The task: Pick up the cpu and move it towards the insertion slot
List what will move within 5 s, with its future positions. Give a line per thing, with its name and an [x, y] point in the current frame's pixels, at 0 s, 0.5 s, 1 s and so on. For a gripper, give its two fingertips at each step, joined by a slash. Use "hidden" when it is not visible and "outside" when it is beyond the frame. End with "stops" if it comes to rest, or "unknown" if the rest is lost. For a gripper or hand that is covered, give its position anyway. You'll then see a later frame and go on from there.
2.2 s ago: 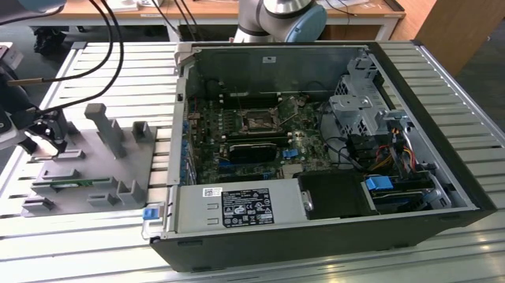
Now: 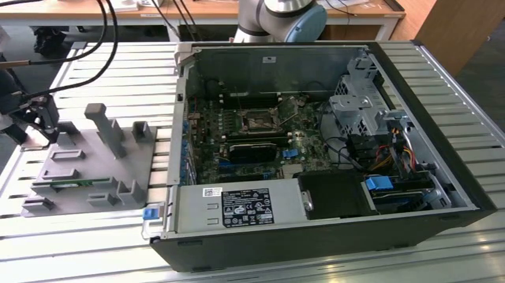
square silver CPU: [35, 139] [32, 136] [29, 133] [26, 130] [23, 127] [18, 123] [13, 118] [9, 114] [5, 109] [2, 105] [0, 101]
gripper: [53, 139]/[26, 141] [50, 136]/[23, 137] [47, 133]/[20, 134] [44, 130]/[17, 131] [42, 127]/[13, 128] [38, 123]/[9, 124] [34, 118]/[4, 120] [30, 114]/outside [26, 109]/outside [22, 105]/outside [18, 101]/outside

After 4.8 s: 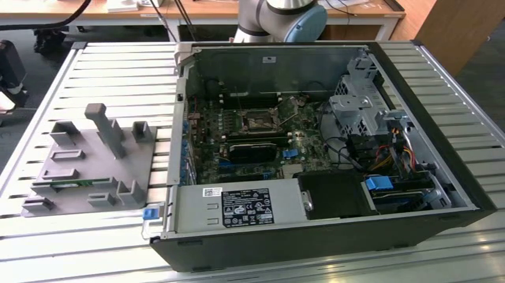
square silver CPU: [0, 103] [0, 99] [0, 95] [0, 94] [0, 93] [6, 91] [16, 90] [24, 89] [28, 88] [31, 86] [39, 86]
gripper: [20, 102]/outside [16, 98]/outside [11, 92]/outside [9, 91]/outside [15, 90]/outside [24, 90]/outside [37, 90]/[4, 91] [46, 89]/[14, 91] [47, 87]/[14, 88] [52, 86]/[19, 87] [59, 85]/[26, 87]

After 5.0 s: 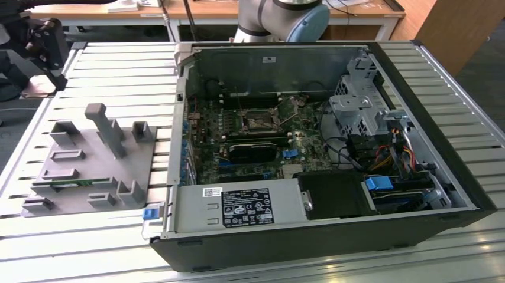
square silver CPU: [39, 86] [41, 86] [44, 86] [49, 86] [54, 86] [59, 86] [65, 86] [72, 85] [80, 85] [89, 85] [99, 84]
gripper: [59, 85]/[26, 87] [61, 85]/[29, 87] [64, 85]/[32, 86] [68, 85]/[36, 86] [73, 85]/[41, 86] [77, 85]/[45, 86] [83, 85]/[51, 86] [90, 84]/[59, 86] [97, 84]/[66, 85] [106, 84]/[75, 85] [118, 83]/[87, 85]

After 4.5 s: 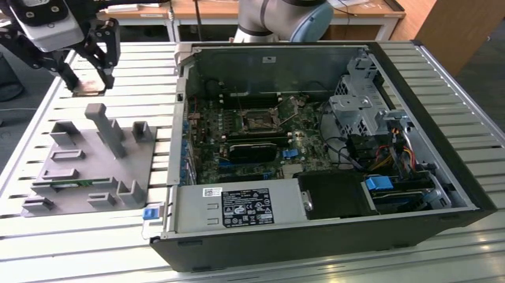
square silver CPU: [89, 85] [99, 84] [108, 84] [118, 83] [126, 82] [134, 81] [141, 79] [148, 78] [155, 77] [161, 75] [167, 74]
gripper: [106, 84]/[75, 85] [118, 83]/[87, 85] [128, 83]/[97, 84] [136, 82]/[105, 83] [143, 81]/[113, 82] [151, 80]/[121, 81] [158, 79]/[128, 80] [164, 78]/[135, 79] [171, 77]/[142, 78] [177, 76]/[148, 77] [183, 74]/[155, 76]

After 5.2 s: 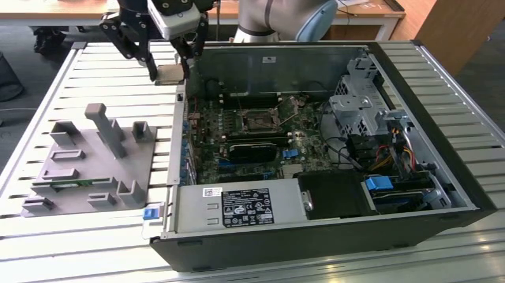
square silver CPU: [170, 74] [177, 72] [183, 70] [189, 68] [195, 67] [200, 66] [205, 64] [211, 63] [216, 61] [221, 59] [227, 57]
gripper: [186, 74]/[157, 75] [192, 72]/[164, 74] [198, 71]/[170, 72] [203, 69]/[176, 70] [209, 67]/[181, 68] [213, 66]/[186, 67] [218, 65]/[192, 66] [224, 64]/[197, 64] [229, 62]/[202, 63] [234, 60]/[208, 61] [238, 58]/[213, 59]

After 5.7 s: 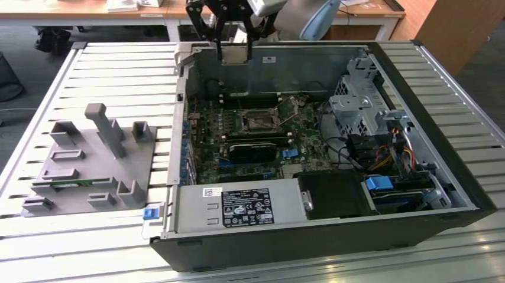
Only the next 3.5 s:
square silver CPU: [234, 54] [240, 53] [247, 52] [254, 51] [261, 50] [266, 50] [272, 50] [272, 50]
gripper: [246, 56]/[221, 57] [252, 54]/[227, 55] [257, 52]/[233, 53] [265, 52]/[241, 52] [272, 52]/[248, 52] [277, 51]/[253, 52] [282, 51]/[258, 52] [283, 51]/[259, 52]

